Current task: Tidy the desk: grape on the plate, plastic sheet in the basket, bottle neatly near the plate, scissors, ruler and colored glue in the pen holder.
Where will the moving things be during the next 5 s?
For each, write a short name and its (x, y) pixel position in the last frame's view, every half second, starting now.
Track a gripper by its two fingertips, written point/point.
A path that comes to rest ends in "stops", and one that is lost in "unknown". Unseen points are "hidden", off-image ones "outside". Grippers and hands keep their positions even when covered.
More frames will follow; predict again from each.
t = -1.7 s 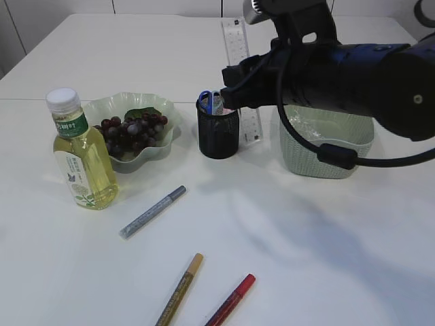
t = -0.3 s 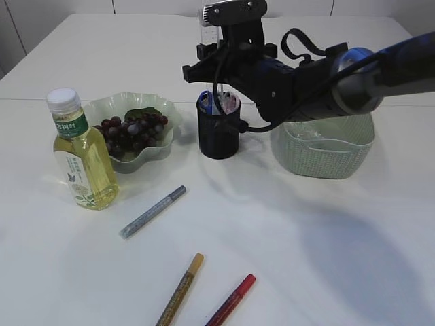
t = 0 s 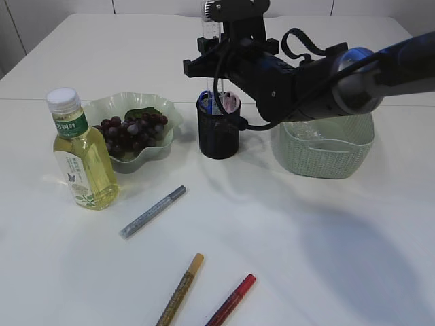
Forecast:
clear plastic ruler: (213, 54) (214, 65) (214, 73) (213, 87) (210, 111) stops
robot's left gripper: outside outside outside outside outside outside outside outside outside/(1, 109) (98, 138)/(112, 146) (133, 169)/(145, 178)
robot's right gripper: (196, 49)/(213, 44) (197, 59)/(213, 55) (200, 64)/(215, 60) (195, 71)/(214, 68) (188, 66)/(208, 63) outside (244, 112)/(264, 100) (299, 109)/(326, 100) (372, 205)/(402, 196) (433, 287)/outside outside

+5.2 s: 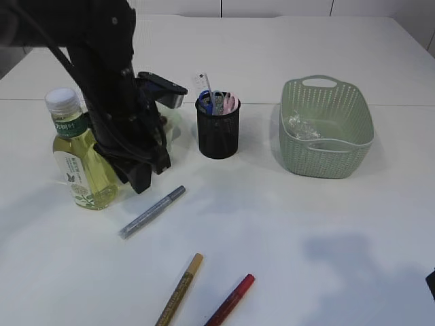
silver glitter glue pen: (153, 212) (153, 212) (153, 212) (153, 213) (154, 214) (159, 218) (166, 213) (175, 197) (186, 178) (195, 114) (209, 56)
robot's left gripper: (142, 183)/(153, 191) (157, 192)/(169, 201) (159, 202)/(172, 213) (161, 212)/(174, 222) (161, 216)/(172, 226) (166, 219)/(169, 223) (173, 227)/(177, 229) (186, 204)/(190, 205) (196, 200)/(200, 202) (210, 127)/(214, 129) (220, 60)/(225, 61)
robot's right gripper: outside outside outside outside outside outside outside outside outside outside (419, 169)/outside

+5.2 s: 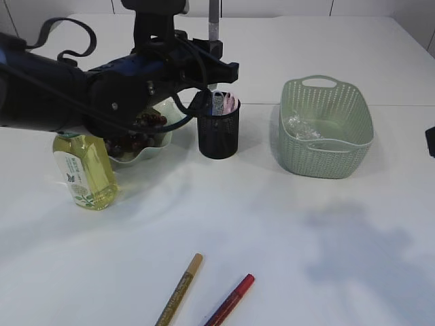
silver glitter glue pen: (213, 43) (226, 44) (224, 67) (222, 66) (219, 68) (222, 115) stops
robot's left gripper: (226, 55)/(231, 55) (241, 50)/(246, 51) (237, 69)/(242, 70) (235, 69)/(241, 69) (232, 67)/(239, 68) (230, 64)/(240, 65) (231, 75)/(243, 76) (215, 112)/(229, 115) (180, 193)/(197, 198) (181, 259)/(199, 267) (179, 300)/(198, 307)
robot's right gripper: (428, 151)/outside (432, 172)/outside outside outside outside outside outside outside outside outside outside

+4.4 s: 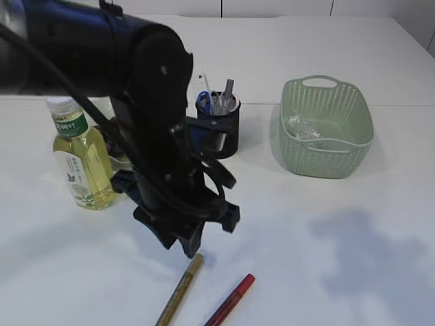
robot's left gripper: (185, 248)/(203, 256) (175, 298)/(194, 305) (181, 301)/(199, 308) (178, 298)/(196, 305) (177, 290)/(196, 297) (176, 297)/(194, 304) (176, 299)/(194, 306) (179, 298)/(197, 304) (184, 295)/(202, 301) (183, 302)/(199, 308) (188, 304)/(192, 305)

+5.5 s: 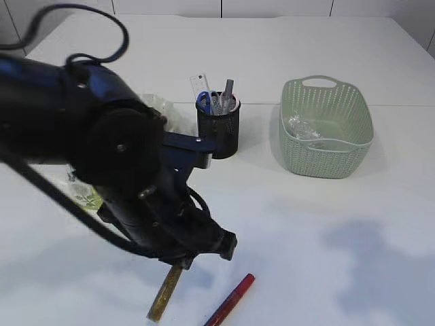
gold glitter glue pen: (175, 273) (187, 215) (169, 108) (184, 87) (196, 81) (209, 74) (216, 71) (214, 116) (213, 124) hidden hidden
robot's left gripper: (191, 267)/(194, 268) (199, 224)/(202, 225) (177, 102)/(179, 102) (202, 90)/(205, 90) (225, 58)/(227, 58) (229, 73)/(231, 73) (229, 71)/(233, 71) (227, 71)/(236, 72) (217, 69)/(228, 71) (234, 74)/(247, 77) (241, 150)/(255, 154)

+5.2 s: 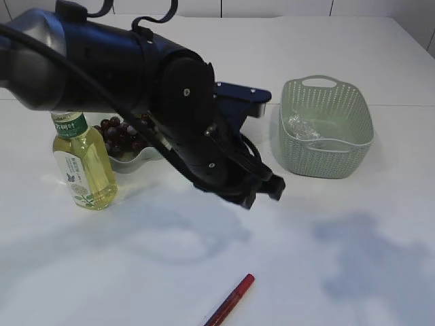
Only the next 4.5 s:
robot's left gripper: (247, 192)/(261, 198) (234, 268)/(252, 280) (236, 296)/(255, 312) (224, 320)/outside (212, 299)/(234, 315) (219, 306)/(241, 322) (216, 321)/outside (216, 323)/outside (218, 321)/outside (222, 317)/outside

